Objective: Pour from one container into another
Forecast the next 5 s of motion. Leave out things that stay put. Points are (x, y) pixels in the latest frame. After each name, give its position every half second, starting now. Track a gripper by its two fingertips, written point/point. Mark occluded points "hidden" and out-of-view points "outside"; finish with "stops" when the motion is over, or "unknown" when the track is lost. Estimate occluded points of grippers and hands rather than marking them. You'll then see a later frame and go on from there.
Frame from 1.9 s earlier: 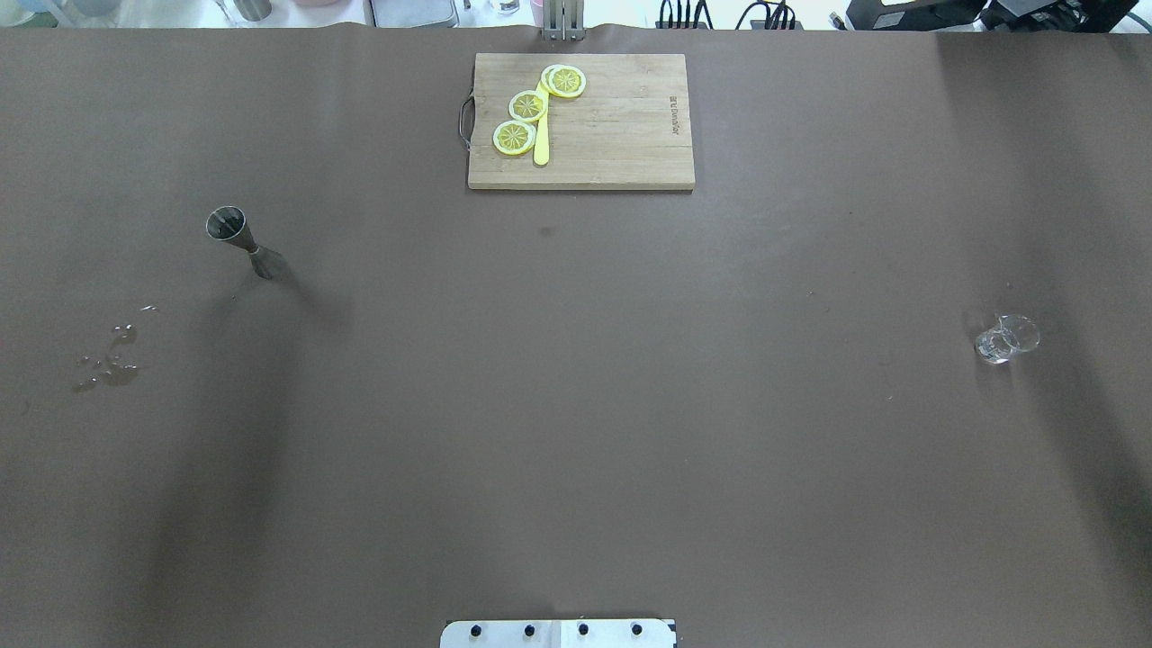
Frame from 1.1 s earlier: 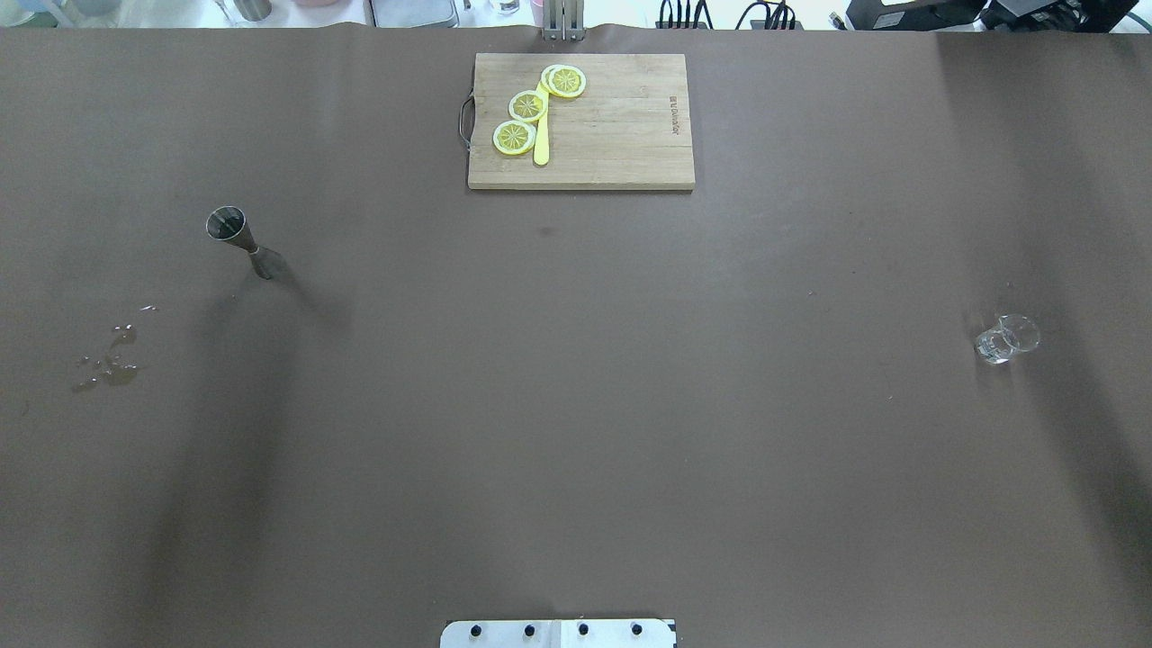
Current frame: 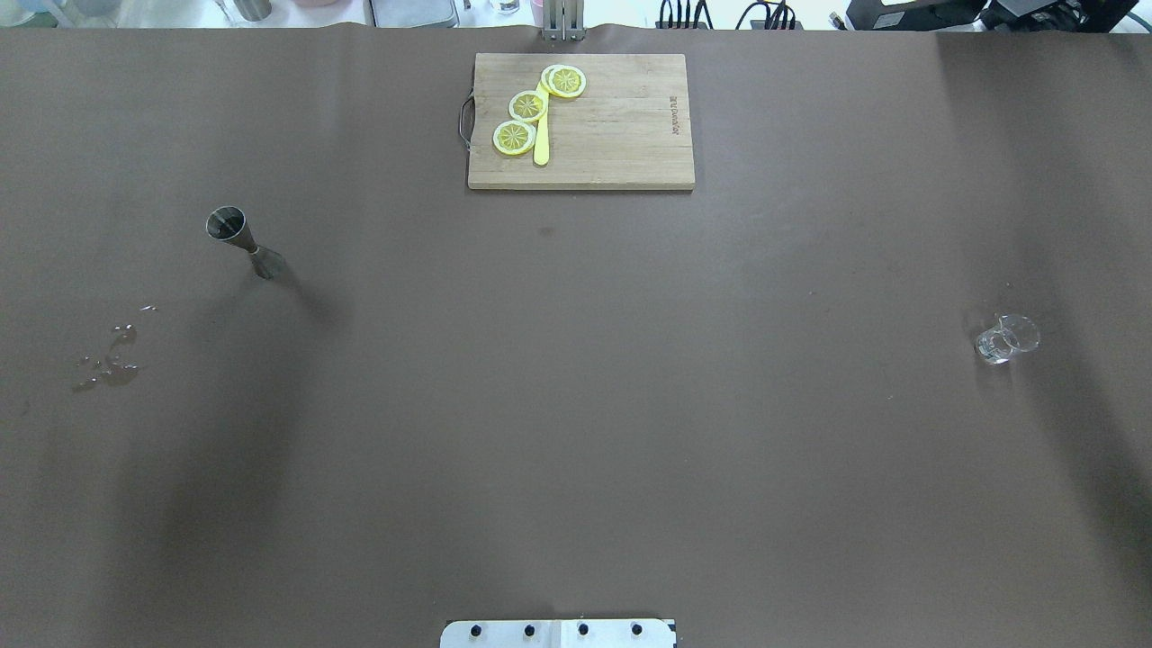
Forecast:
robot's left gripper: outside outside outside outside outside outside/(77, 165) (71, 181)/(149, 174) (107, 196)/(183, 183) (136, 199)/(210, 182) (172, 205)/(242, 187) (188, 218)/(257, 200)
robot's right gripper: outside outside outside outside outside outside outside outside (1123, 314)/outside (1108, 334)/(1141, 296) (1081, 340)/(1112, 301)

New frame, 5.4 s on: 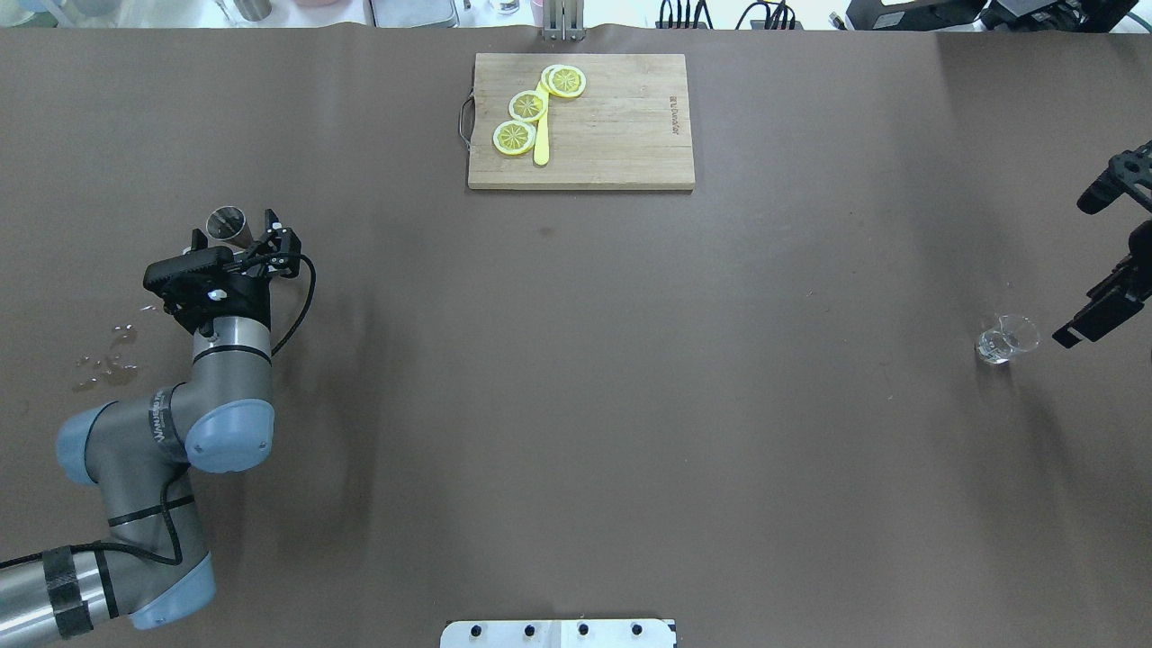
steel jigger: (245, 243) (245, 243) (245, 243) (245, 243) (245, 243) (241, 240) (237, 235) (242, 231) (258, 226) (288, 231) (340, 248)
robot's left gripper: (205, 232)/(272, 215) (223, 253)/(287, 236) (220, 252)/(280, 237) (212, 246)/(273, 230) (214, 240)/(268, 226) (226, 235)/(257, 227) (236, 231)/(251, 227) (235, 223)/(250, 219) (247, 216)/(264, 213) (284, 235)/(301, 235) (338, 252)/(354, 255)
robot's right gripper: (1060, 341)/(1092, 302) (1060, 345)/(1095, 303) (1041, 339)/(1076, 300) (1035, 347)/(1066, 304) (1044, 368)/(1072, 320) (1050, 375)/(1080, 330) (1033, 374)/(1062, 330) (1008, 361)/(1037, 318) (993, 351)/(1025, 312) (972, 353)/(1005, 317) (977, 345)/(1014, 310)

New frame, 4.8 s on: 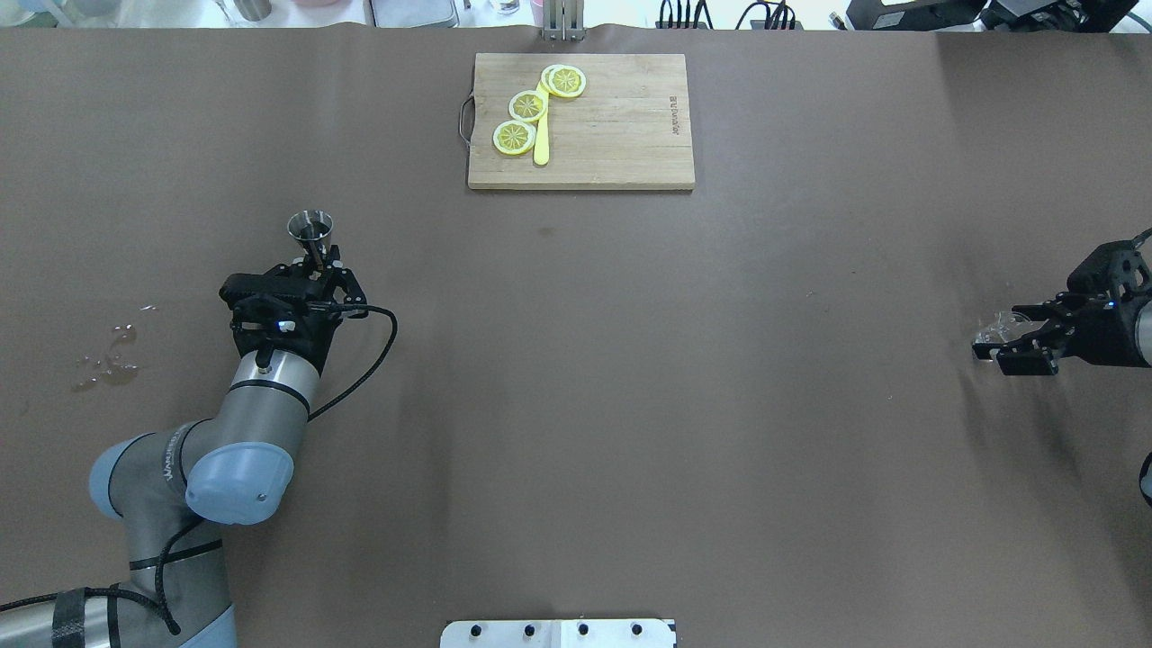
steel jigger: (320, 243) (390, 260) (459, 264) (515, 258) (561, 249) (602, 242) (625, 239) (638, 238) (653, 247) (666, 259) (671, 266)
small clear glass measuring cup: (1003, 335) (1003, 335) (1003, 335) (1002, 335) (1001, 335) (1000, 335) (999, 335) (998, 337) (981, 342) (922, 304) (854, 268)
robot's left gripper: (319, 247)/(335, 249) (391, 269)/(406, 276) (450, 278)/(462, 289) (512, 260)/(520, 274) (558, 246)/(563, 261) (592, 256)/(596, 271) (618, 250)/(622, 265) (628, 249)/(631, 265) (643, 260)/(647, 275) (655, 274)/(658, 289) (662, 276)/(665, 292)
robot's right gripper: (974, 350)/(1010, 315) (973, 339)/(1013, 307) (965, 338)/(1008, 308) (965, 348)/(1010, 319) (962, 349)/(1008, 320) (965, 347)/(1002, 324) (971, 345)/(996, 329) (971, 347)/(994, 329) (958, 358)/(978, 336) (896, 312)/(911, 288) (820, 286)/(834, 261)

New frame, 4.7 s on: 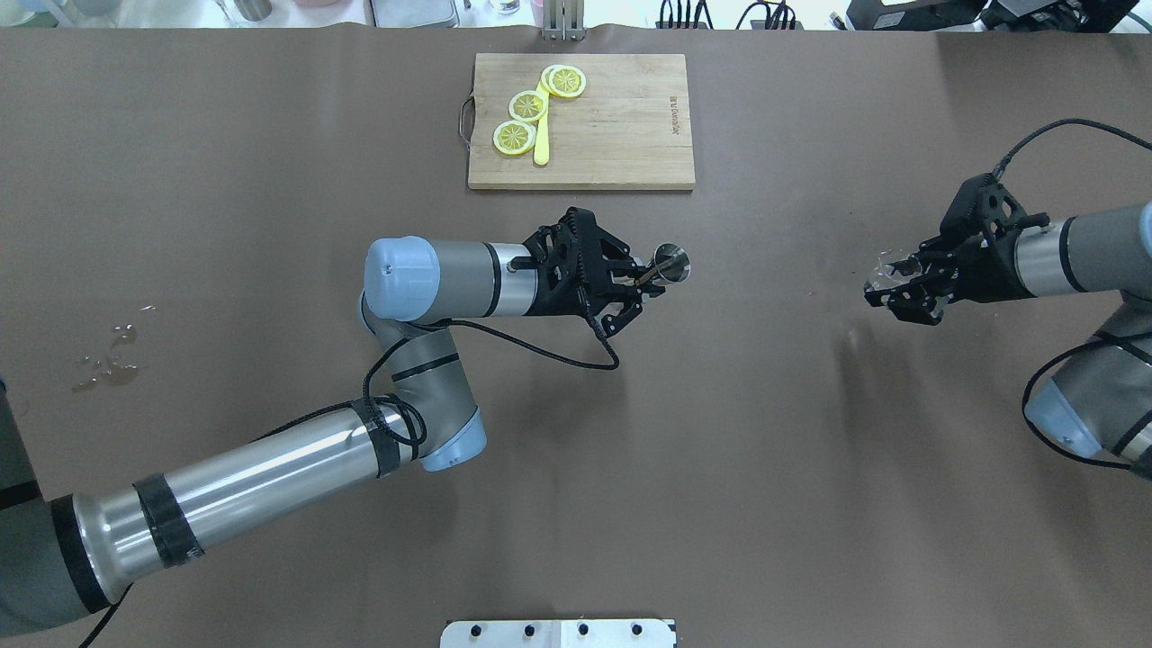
steel jigger: (670, 265) (672, 267) (676, 271) (679, 274) (680, 277) (683, 283) stops
small clear glass measuring cup: (891, 279) (827, 261) (787, 256) (757, 260) (729, 258) (719, 270) (716, 277) (718, 287) stops
robot's left gripper: (658, 276)/(662, 291) (662, 277)/(666, 292) (664, 282)/(667, 297) (667, 286)/(671, 301) (668, 288)/(672, 303) (671, 294)/(674, 309) stops
robot's right gripper: (865, 298)/(880, 273) (793, 281)/(807, 255) (771, 290)/(783, 260) (741, 293)/(752, 260) (724, 294)/(734, 261) (720, 303)/(727, 269) (724, 307)/(730, 271) (728, 323)/(732, 286) stops

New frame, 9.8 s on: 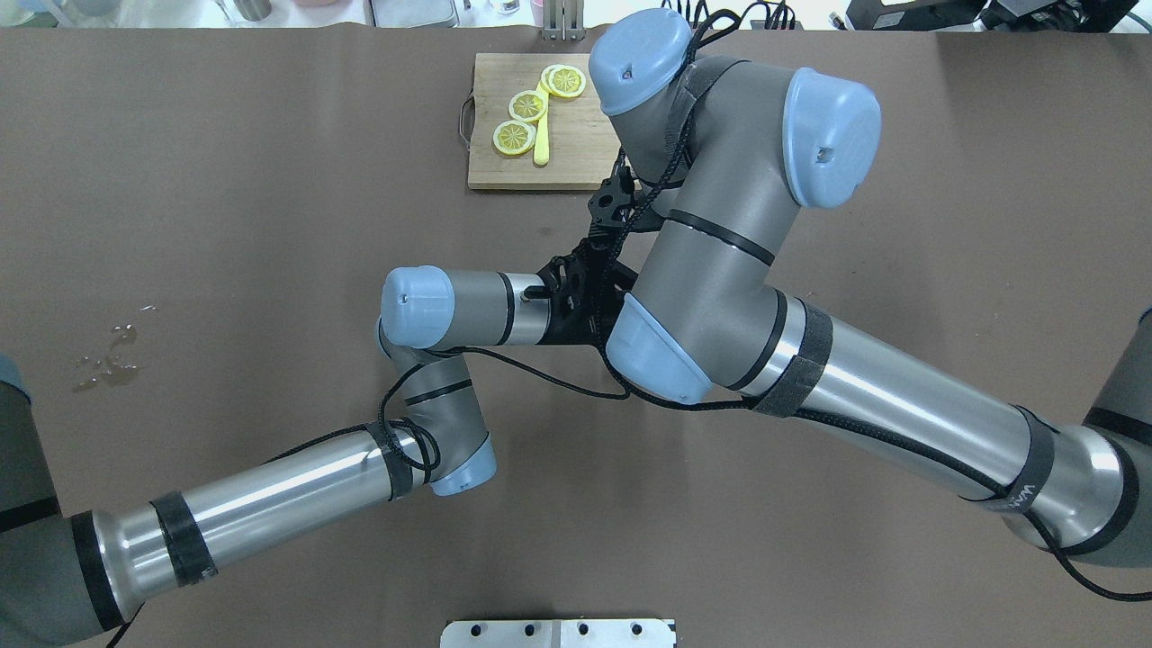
steel jigger: hidden hidden (682, 293) (682, 293) (684, 293) (688, 287) (680, 279) (619, 268) (539, 247) (452, 224) (379, 194)
small clear glass measuring cup: hidden hidden hidden (743, 274) (801, 240) (872, 232) (943, 237) (1002, 271) (1047, 278) (1072, 275) (1062, 269)
robot's left gripper: (672, 307)/(675, 322) (673, 307)/(676, 322) (674, 306)/(677, 322) (674, 306)/(677, 322) (675, 306)/(678, 321) (681, 301)/(684, 317) (682, 289)/(686, 305) (619, 279)/(622, 296) (547, 256)/(552, 272) (464, 229)/(472, 245) (397, 192)/(409, 205)
robot's right gripper: (734, 324)/(737, 288) (732, 321)/(735, 285) (742, 322)/(745, 285) (758, 311)/(764, 273) (797, 274)/(810, 238) (875, 253)/(903, 224) (916, 262)/(952, 240) (970, 290)/(1005, 272) (1019, 293)/(1054, 279) (1040, 288)/(1072, 274) (1025, 276)/(1057, 263)

